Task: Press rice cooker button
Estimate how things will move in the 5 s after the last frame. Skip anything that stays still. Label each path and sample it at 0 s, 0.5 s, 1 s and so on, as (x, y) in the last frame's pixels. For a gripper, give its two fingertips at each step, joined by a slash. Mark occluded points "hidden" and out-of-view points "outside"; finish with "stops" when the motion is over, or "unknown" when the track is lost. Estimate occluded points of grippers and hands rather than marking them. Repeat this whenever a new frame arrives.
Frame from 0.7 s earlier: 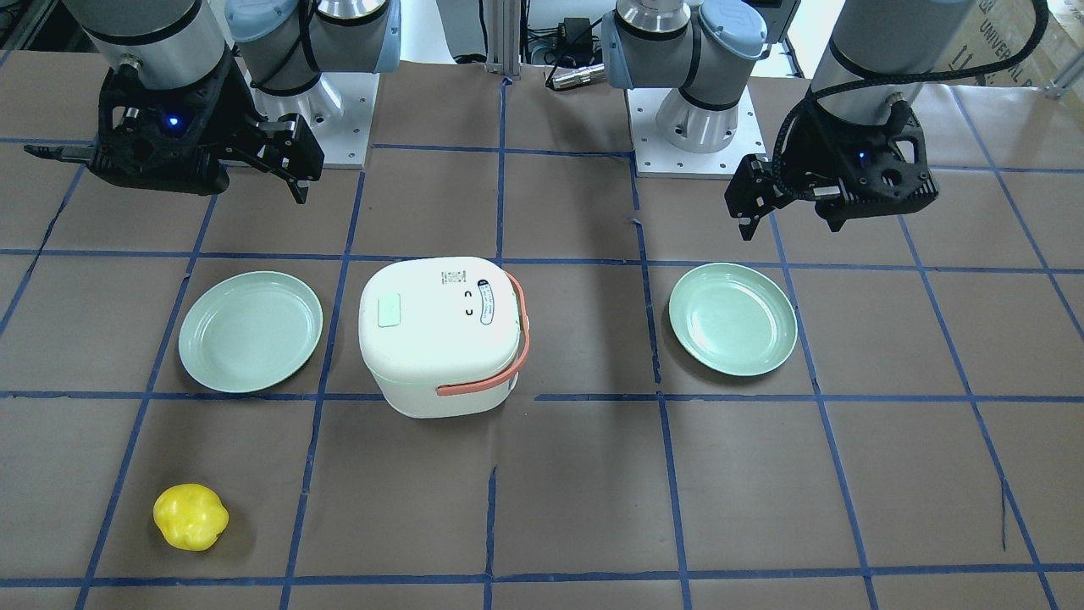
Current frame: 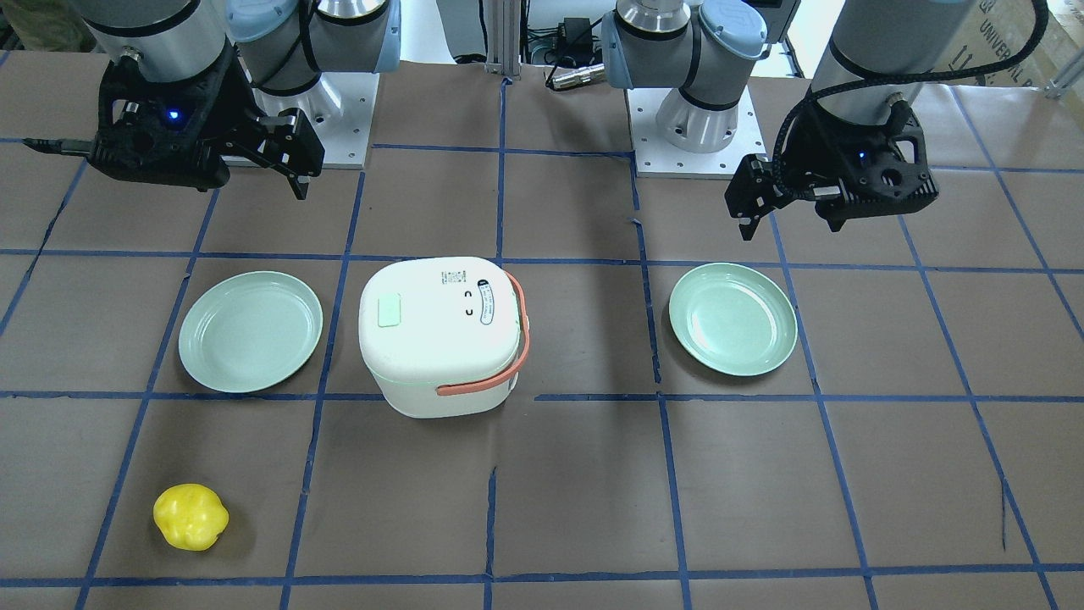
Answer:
robot's right gripper: (300, 193)/(210, 184) (305, 201)/(214, 194) (361, 227)/(275, 229) (376, 241)/(304, 242) (374, 270)/(371, 270) (377, 294)/(376, 294) (379, 305)/(378, 305) (382, 317)/(381, 317) (384, 321)/(383, 321) (384, 320)/(384, 320) (393, 298)/(385, 297)

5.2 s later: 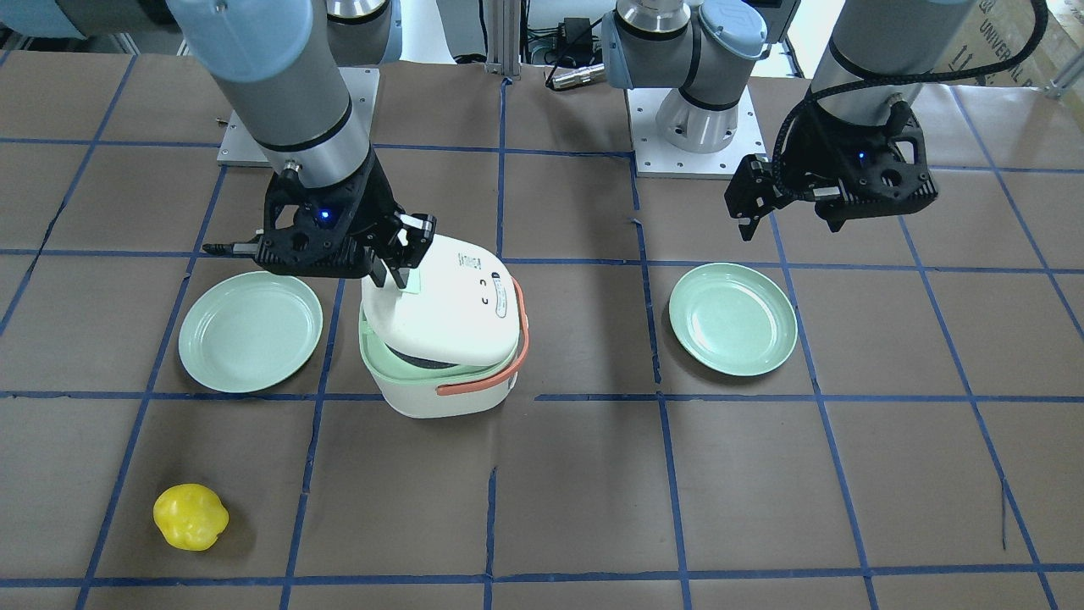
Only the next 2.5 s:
white rice cooker lid: (442, 302) (470, 286) (498, 270) stops
robot's right gripper: (399, 283)/(383, 282) (364, 248)/(276, 249) (303, 221)/(205, 223) (298, 215)/(205, 219) stops

